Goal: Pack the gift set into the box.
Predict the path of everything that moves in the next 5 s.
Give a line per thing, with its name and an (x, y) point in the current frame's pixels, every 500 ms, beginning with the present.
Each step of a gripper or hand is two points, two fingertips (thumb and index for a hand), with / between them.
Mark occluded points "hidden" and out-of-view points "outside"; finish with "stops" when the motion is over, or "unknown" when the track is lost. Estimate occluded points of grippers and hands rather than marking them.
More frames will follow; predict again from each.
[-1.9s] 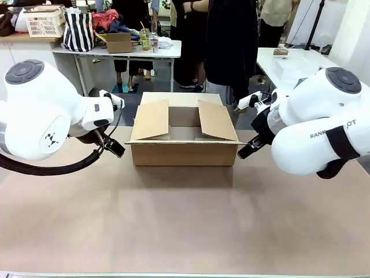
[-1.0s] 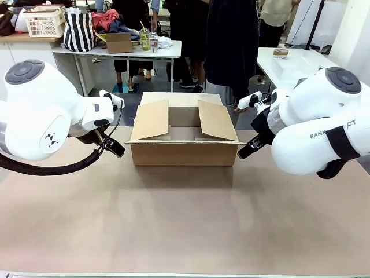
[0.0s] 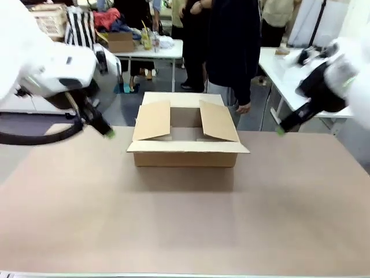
small white case: hidden hidden (328, 74) (328, 74) (328, 74) (328, 74) (305, 64) (287, 63) (283, 65) stops
hand on the left: (236, 110)/(240, 114) (236, 110)/(240, 114) (236, 110)/(240, 114) (250, 97)/(254, 100) (317, 64)/(323, 64) (324, 68)/(331, 68) (306, 62)/(311, 61) (292, 62)/(294, 64) (281, 69)/(283, 74) (271, 78)/(272, 84) (278, 82)/(277, 89)
robot's left gripper: (108, 131)/(90, 110) (103, 99)/(81, 79) (80, 66)/(80, 71) (55, 46)/(68, 70) (58, 50)/(68, 70) (57, 50)/(67, 71) (66, 52)/(69, 72) (140, 49)/(110, 57) (158, 94)/(128, 93) (183, 105)/(155, 105) (188, 109)/(162, 109)
robot's right gripper: (302, 114)/(279, 125) (300, 118)/(277, 128) (322, 95)/(313, 77) (329, 87)/(332, 57) (332, 90)/(330, 63) stops

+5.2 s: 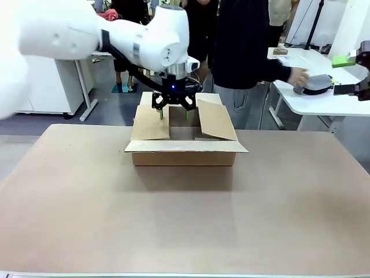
gray cap with black band: (314, 85) (311, 83) (308, 74) (307, 60) (302, 62) (297, 67) (295, 69) hidden (295, 69) stops
yellow highlighter: (334, 84) (334, 84) (334, 84) (334, 84) (334, 84) (334, 84) (334, 84) (329, 85) (318, 72) hidden hidden
hand on the left: (308, 76)/(306, 84) (302, 91)/(312, 91) (303, 78)/(313, 73) (311, 57)/(318, 54) (308, 59)/(315, 55) (303, 65)/(311, 62) (316, 67)/(323, 68) (325, 78)/(330, 81) (308, 77)/(315, 76) (292, 69)/(300, 67) (290, 67)/(298, 66)
robot's left gripper: (188, 118)/(164, 116) (178, 121)/(154, 116) (172, 125)/(150, 117) (165, 117)/(142, 107) (159, 101)/(135, 92) (148, 94)/(122, 91) (128, 109)/(101, 111) (120, 116)/(96, 124) stops
robot's right gripper: (332, 91)/(331, 64) (332, 91)/(331, 64) (332, 91)/(331, 64) (332, 91)/(331, 64) (332, 91)/(331, 63) (332, 91)/(331, 64) (332, 91)/(331, 63) (332, 91)/(331, 63) (332, 91)/(331, 63) (321, 85)/(308, 66) (246, 90)/(225, 93)

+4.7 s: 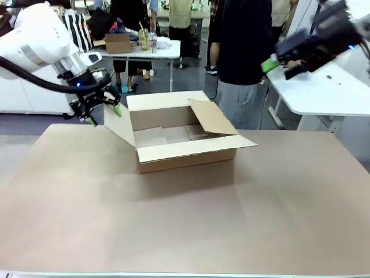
hand on the left: (287, 68)/(295, 67) (292, 66)/(299, 66) (297, 65)/(304, 65) (316, 76)/(321, 78) (327, 82)/(332, 85) outside outside outside outside outside outside
robot's right gripper: (281, 79)/(261, 71) (238, 94)/(218, 100) (231, 99)/(212, 109) (212, 107)/(194, 121) (213, 108)/(196, 125) (220, 118)/(201, 132) (240, 104)/(219, 117) (257, 106)/(234, 117) (257, 106)/(233, 117) (253, 103)/(229, 107) (259, 110)/(236, 107)

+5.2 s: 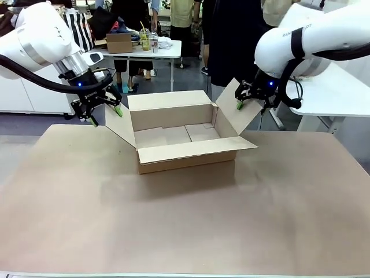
white plastic basket: hidden hidden (270, 72) (258, 71) (233, 68) (207, 65) (192, 77) (187, 115) (184, 129) (183, 131) (183, 131)
gray cap with black band: hidden hidden hidden (260, 72) (234, 68) (209, 64) (193, 76) (189, 115) (187, 133) (186, 138) (186, 138)
small white case: hidden hidden hidden hidden hidden hidden (204, 67) (197, 101) (194, 118) (193, 123) (193, 123)
yellow highlighter: hidden hidden hidden hidden hidden (174, 75) (161, 88) (156, 124) (155, 137) (155, 141) (155, 141)
white marker with black cap: hidden hidden hidden hidden hidden (173, 54) (165, 66) (152, 114) (149, 135) (149, 140) (149, 140)
hand on the left: outside outside outside (254, 69)/(249, 75) (215, 63)/(210, 69) (177, 57)/(170, 64) (155, 67)/(148, 74) (147, 105)/(141, 111) (147, 125)/(139, 133) (160, 88)/(152, 96) outside
hand on the right: outside outside outside outside outside (233, 56)/(240, 63) (224, 66)/(232, 72) (217, 99)/(227, 105) (210, 114)/(223, 121) (203, 79)/(212, 91) outside
robot's right gripper: (261, 114)/(239, 108) (264, 123)/(245, 112) stops

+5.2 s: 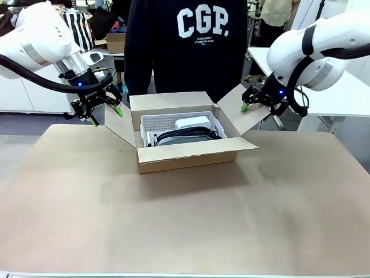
brown cardboard box: (184, 136) (184, 136) (184, 136) (184, 136) (184, 136) (184, 136) (190, 137) (198, 138) stops
white plastic basket: (183, 131) (183, 131) (183, 131) (183, 131) (183, 131) (183, 131) (190, 132) (199, 134) stops
gray cap with black band: (186, 138) (186, 138) (186, 138) (186, 138) (186, 138) (186, 138) (191, 139) (199, 141) stops
small white case: (193, 123) (193, 123) (193, 123) (193, 123) (193, 123) (193, 123) (201, 125) (212, 127) stops
yellow highlighter: (155, 141) (155, 141) (155, 141) (155, 141) (155, 141) (155, 141) (160, 140) (166, 138) hidden hidden hidden
white marker with black cap: (149, 140) (149, 140) (149, 140) (149, 140) (149, 140) (149, 140) (155, 140) (164, 140) hidden hidden hidden
hand on the left: outside outside outside outside outside (114, 103)/(119, 117) (128, 100)/(134, 118) (150, 103)/(148, 117) (161, 110)/(155, 117) (161, 106)/(154, 117) (162, 111)/(158, 117)
hand on the right: outside outside outside outside (240, 118)/(239, 124) (235, 106)/(231, 112) (234, 96)/(235, 113) (242, 106)/(244, 118) (235, 112)/(237, 118) (233, 107)/(232, 116) (219, 111)/(220, 118)
robot's left gripper: (120, 115)/(97, 125) (120, 115)/(97, 125) (120, 115)/(97, 125) (112, 88)/(88, 99) (88, 60)/(73, 85) (61, 61)/(58, 94) (69, 58)/(65, 91) stops
robot's right gripper: (263, 120)/(242, 111) (263, 120)/(242, 111) (263, 120)/(242, 111) (273, 95)/(253, 83) (308, 72)/(299, 39) (342, 96)/(345, 60) (333, 86)/(333, 49) stops

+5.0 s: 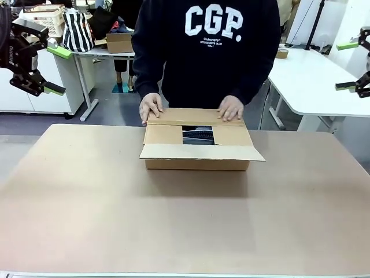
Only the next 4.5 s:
brown cardboard box: (198, 138) (198, 138) (198, 138) (198, 138) (198, 138) (194, 153) (191, 156) (188, 159) stops
hand on the left: (162, 111)/(158, 117) (161, 110)/(159, 119) (160, 109)/(160, 121) (159, 108)/(161, 123) (183, 125)/(177, 140) (177, 130)/(149, 143) (170, 125)/(149, 135) (162, 121)/(149, 127) stops
hand on the right: (219, 111)/(220, 118) (214, 110)/(219, 118) (210, 109)/(218, 118) (206, 108)/(216, 119) (206, 117)/(216, 122) (223, 129)/(234, 134) (215, 123)/(223, 130) (207, 117)/(212, 126) stops

